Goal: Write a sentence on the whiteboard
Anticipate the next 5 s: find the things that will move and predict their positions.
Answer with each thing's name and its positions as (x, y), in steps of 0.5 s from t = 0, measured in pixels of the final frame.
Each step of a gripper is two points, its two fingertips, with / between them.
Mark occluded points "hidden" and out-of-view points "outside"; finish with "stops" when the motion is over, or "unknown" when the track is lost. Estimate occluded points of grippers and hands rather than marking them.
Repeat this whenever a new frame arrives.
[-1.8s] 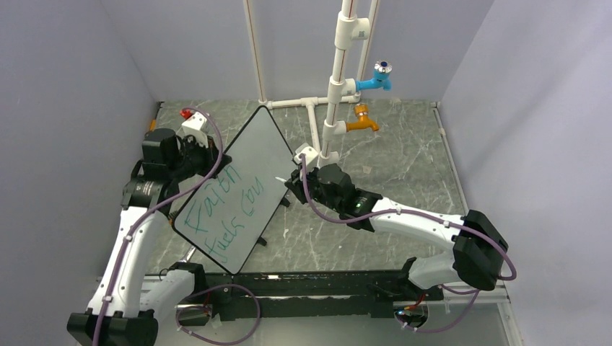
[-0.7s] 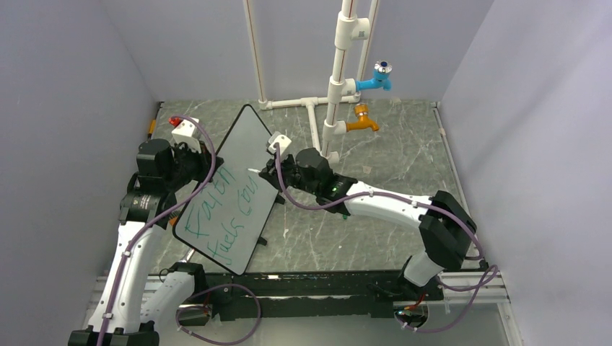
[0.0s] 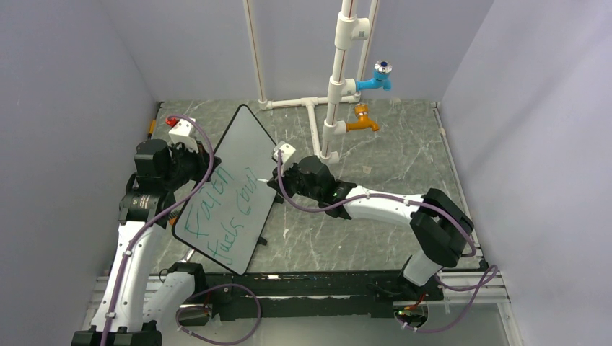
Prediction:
white marker pen: (270, 182) (266, 177) (260, 166) (262, 166) (269, 164) (268, 163) (267, 163) (266, 164) (264, 159) (270, 166) (273, 162)
robot's right gripper: (268, 183)/(269, 181) (264, 177)/(265, 175) (259, 168)/(261, 166) (261, 168)/(263, 166) (269, 165)/(270, 163) (265, 163)/(267, 162) (263, 168)/(265, 167) (266, 170)/(267, 168) (261, 159)/(263, 158) (268, 168)/(269, 166) (273, 160)/(275, 159)

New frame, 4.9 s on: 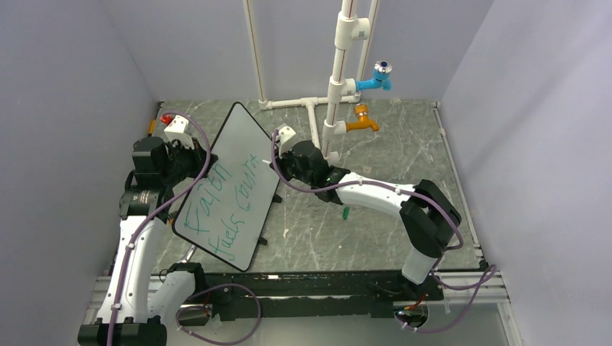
white marker pen: (274, 164) (269, 148) (268, 150) (268, 155) (269, 155) (267, 147) (271, 156) (271, 165) (272, 166) (277, 146) (271, 147)
robot's right gripper: (272, 164)/(273, 162) (269, 144)/(271, 143) (265, 149)/(267, 148) (267, 159)/(268, 157) (267, 155)/(269, 153) (263, 147)/(265, 145) (270, 160)/(272, 158) (272, 171)/(274, 170) (271, 166)/(272, 165) (275, 146)/(277, 144) (269, 148)/(270, 146)

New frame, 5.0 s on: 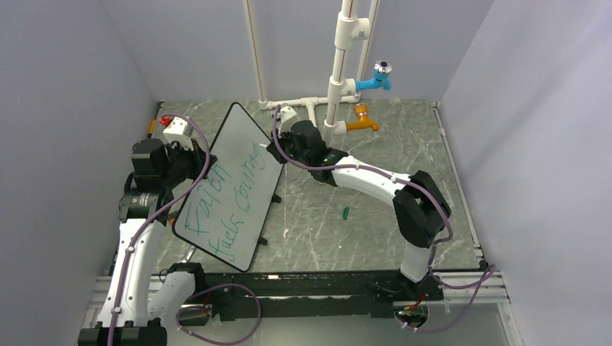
black-framed whiteboard: (231, 188) (231, 188) (231, 188) (230, 189) (230, 189) (230, 189) (230, 189) (231, 187) (235, 182) (238, 181) (240, 176)
white marker pen: (271, 147) (270, 143) (270, 139) (269, 142) (268, 145) (267, 140) (271, 142) (279, 148) (290, 159) (302, 168) (307, 173)
robot's left gripper: (214, 157)/(215, 157) (214, 157)/(214, 157) (214, 157)/(214, 157) (212, 158)/(212, 158) (211, 158)/(212, 158) (211, 159)/(211, 159) (211, 158)/(212, 158) (213, 155)/(213, 155) (218, 148)/(219, 148) (228, 150)/(228, 150) (230, 145)/(231, 145)
robot's right gripper: (269, 148)/(270, 146) (268, 145)/(270, 144) (267, 140)/(269, 138) (265, 142)/(267, 141) (267, 150)/(269, 148) (264, 141)/(265, 140) (268, 142)/(270, 141) (277, 149)/(279, 147) (289, 162)/(291, 160) (302, 169)/(304, 167) (308, 173)/(310, 172)

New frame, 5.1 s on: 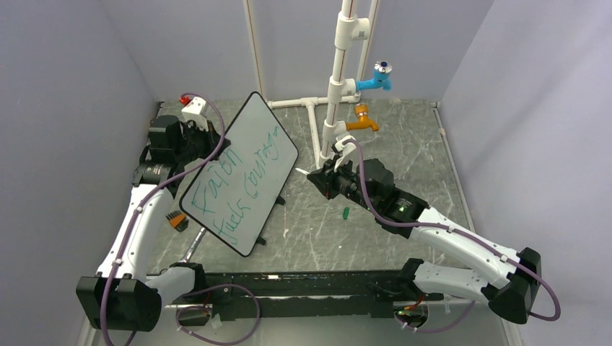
black-framed whiteboard: (241, 175) (241, 175) (239, 182) (241, 195) (248, 205) stops
white marker pen: (308, 174) (308, 177) (306, 179) (304, 181) (304, 182) (303, 183) (304, 183) (308, 179) (327, 180) (353, 182) (378, 182)
robot's left gripper: (230, 145)/(230, 145) (231, 144)/(231, 144) (218, 154)/(219, 154) (209, 169)/(215, 168) (209, 188)/(219, 188) (206, 190)/(220, 190) (199, 179)/(217, 180) (192, 169)/(213, 171) (221, 166)/(239, 172) (274, 176)/(289, 187) (316, 200)/(332, 212)
robot's right gripper: (309, 174)/(311, 173) (309, 177)/(311, 176) (307, 179)/(309, 178) (304, 182)/(306, 180) (304, 182)/(306, 180) (304, 183)/(306, 181) (304, 183)/(306, 181) (307, 180)/(309, 179) (327, 181)/(329, 180) (363, 183)/(365, 182) (383, 182)/(386, 182)

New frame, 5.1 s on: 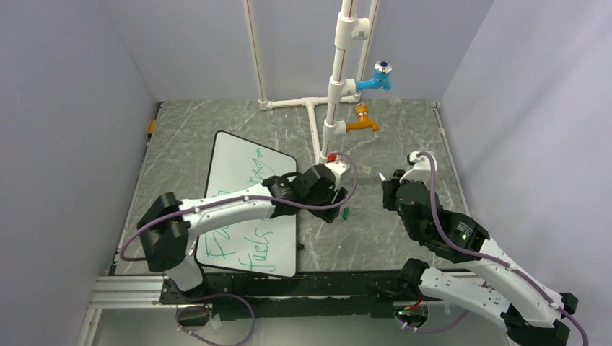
white marker pen: (385, 183) (390, 181) (393, 181) (393, 181) (394, 181) (395, 178) (385, 172) (354, 170) (320, 167) (298, 164) (289, 167)
green marker cap: (345, 213) hidden hidden hidden hidden hidden hidden (270, 163) (265, 162) (260, 157) (261, 153)
robot's left gripper: (321, 202)/(338, 213) (337, 203)/(352, 211) (339, 207)/(351, 214) (344, 208)/(352, 212) (349, 209)/(349, 209) (344, 209)/(344, 210) (324, 176)/(324, 176) (274, 156)/(274, 156) (256, 156)/(256, 156) (253, 150)/(253, 150) (254, 146)/(254, 146)
robot's right gripper: (386, 182)/(389, 182) (393, 180)/(396, 181) (393, 180)/(396, 181) (393, 181)/(396, 181) (394, 181)/(397, 181) (395, 179)/(398, 179) (389, 172)/(392, 172) (357, 171)/(359, 169) (318, 167)/(320, 165) (300, 164)/(302, 162) (290, 169)/(292, 167)

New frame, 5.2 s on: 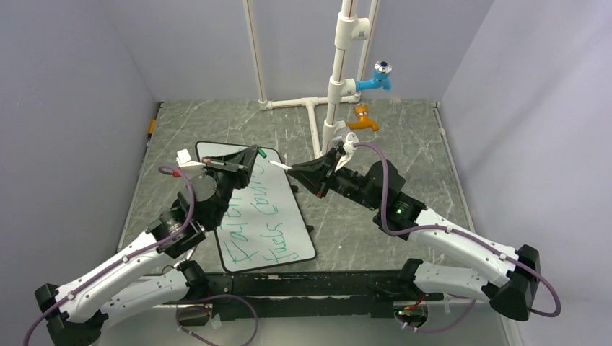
white marker pen: (287, 168) (285, 167) (284, 166) (284, 166) (284, 166) (286, 165) (286, 166) (286, 169) (283, 168) (277, 165) (273, 163)
robot's right gripper: (289, 169)/(290, 167) (286, 168)/(287, 166) (285, 167)/(287, 165) (285, 167)/(287, 165) (285, 168)/(287, 165) (287, 167)/(289, 165) (287, 167)/(289, 165) (287, 170)/(288, 168) (283, 168)/(284, 165) (276, 165)/(278, 163) (270, 164)/(272, 162)

